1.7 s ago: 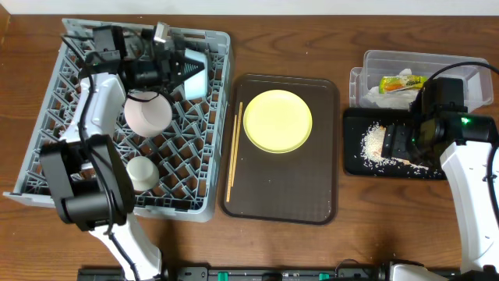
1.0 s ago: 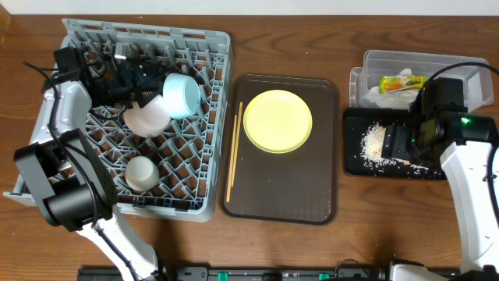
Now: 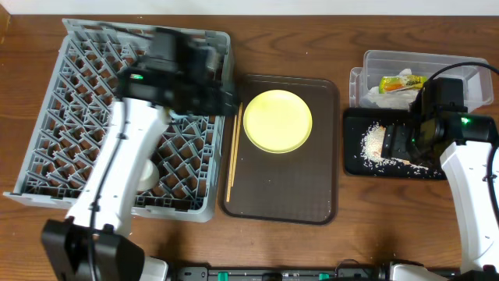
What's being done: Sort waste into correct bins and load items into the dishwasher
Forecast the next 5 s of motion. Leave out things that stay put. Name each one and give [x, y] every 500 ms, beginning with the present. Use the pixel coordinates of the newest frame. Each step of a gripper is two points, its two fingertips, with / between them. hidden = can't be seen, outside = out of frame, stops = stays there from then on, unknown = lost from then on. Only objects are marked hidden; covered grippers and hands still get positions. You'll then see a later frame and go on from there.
yellow plate: [278, 121] [278, 121] [275, 121] [266, 123] [263, 123] [259, 123] [262, 114] [246, 85] [225, 71] [220, 74] [219, 80]
wooden chopstick: [232, 158] [232, 158] [232, 158] hidden hidden hidden [239, 157] [260, 156] [267, 155] stops
robot's left gripper: [212, 100]/[245, 102] [265, 121]/[297, 136] [281, 140]/[307, 155] [297, 147]/[304, 152] [297, 144]/[306, 150] [291, 147]/[291, 147] [300, 132]/[300, 132] [278, 89]/[279, 90] [232, 59]/[232, 59] [235, 56]/[235, 56] [229, 65]/[231, 65]

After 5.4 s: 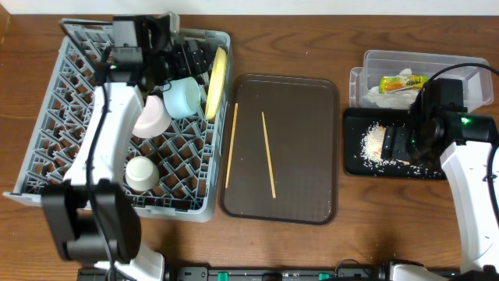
wooden chopstick: [268, 155] [268, 155] [268, 155] [268, 155] [268, 156] [256, 152] [216, 148] [199, 147] [199, 153] stops
robot's left gripper: [191, 58]/[215, 52] [219, 102]/[254, 102] [262, 148]/[295, 148] [264, 163]/[285, 163] [273, 165]/[274, 165] [264, 160]/[265, 160] [211, 151]/[212, 151] [202, 148]/[203, 148] [196, 151]/[210, 152] [212, 138]/[229, 140] [239, 145]/[257, 147]

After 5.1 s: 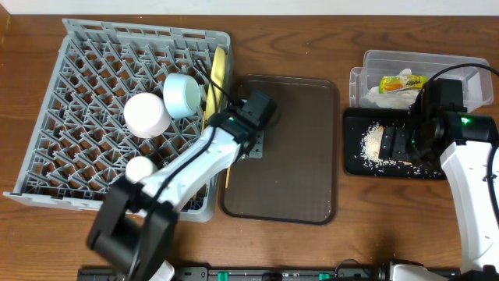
wooden chopstick: [232, 145] [230, 145] [230, 146] [235, 150] [239, 153] [238, 158] [217, 166] [198, 156] [201, 152] stops
robot's left gripper: [239, 145]/[256, 147] [235, 148]/[252, 149] [234, 149]/[250, 149] [242, 150]/[249, 150] [250, 153]/[251, 153] [245, 158]/[246, 158] [220, 166]/[221, 166] [199, 151]/[200, 151] [206, 148]/[208, 149] [193, 139]/[219, 142] [170, 146]/[204, 142]
robot's right gripper: [384, 150]/[424, 160] [384, 150]/[424, 160] [384, 150]/[424, 160] [384, 150]/[424, 160] [384, 151]/[424, 160] [384, 151]/[424, 160] [384, 151]/[424, 160] [384, 151]/[424, 160] [384, 151]/[424, 160] [376, 143]/[417, 153] [356, 130]/[395, 132]

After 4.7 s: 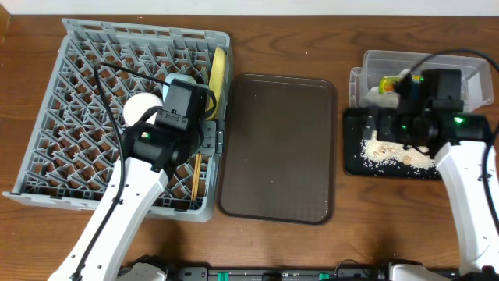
robot's left gripper: [191, 130]/[224, 133] [160, 161]/[194, 154] [150, 173]/[191, 177] [142, 186]/[186, 193] [142, 186]/[186, 193] [142, 186]/[187, 193] [142, 186]/[187, 193] [142, 186]/[187, 193] [141, 186]/[186, 193] [144, 170]/[185, 173] [146, 156]/[186, 160]
robot's right gripper: [358, 122]/[396, 127] [360, 134]/[400, 137] [382, 153]/[428, 158] [388, 163]/[436, 169] [390, 161]/[438, 167] [380, 150]/[427, 152] [363, 160]/[406, 159] stops

